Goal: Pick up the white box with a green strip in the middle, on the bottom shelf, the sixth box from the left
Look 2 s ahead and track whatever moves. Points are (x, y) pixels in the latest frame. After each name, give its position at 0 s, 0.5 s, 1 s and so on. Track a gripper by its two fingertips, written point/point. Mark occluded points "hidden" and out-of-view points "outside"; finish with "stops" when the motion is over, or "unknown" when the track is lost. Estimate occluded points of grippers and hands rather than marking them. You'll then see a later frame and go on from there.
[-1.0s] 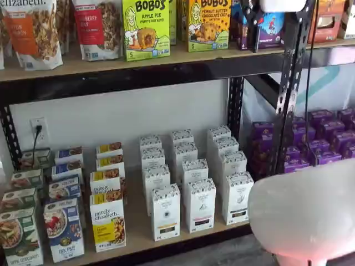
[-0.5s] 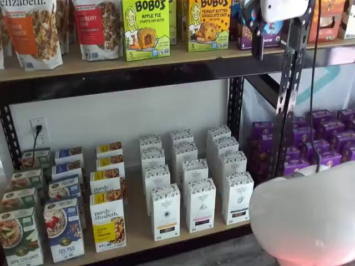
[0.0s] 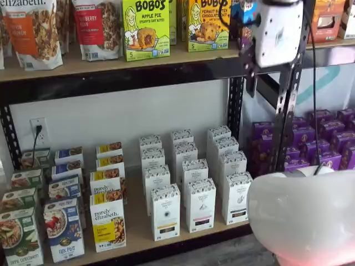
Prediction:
gripper: (252, 91)/(283, 84) (240, 134)/(268, 127) (236, 167)/(262, 159) (230, 182)/(254, 174) (229, 188)/(251, 179)

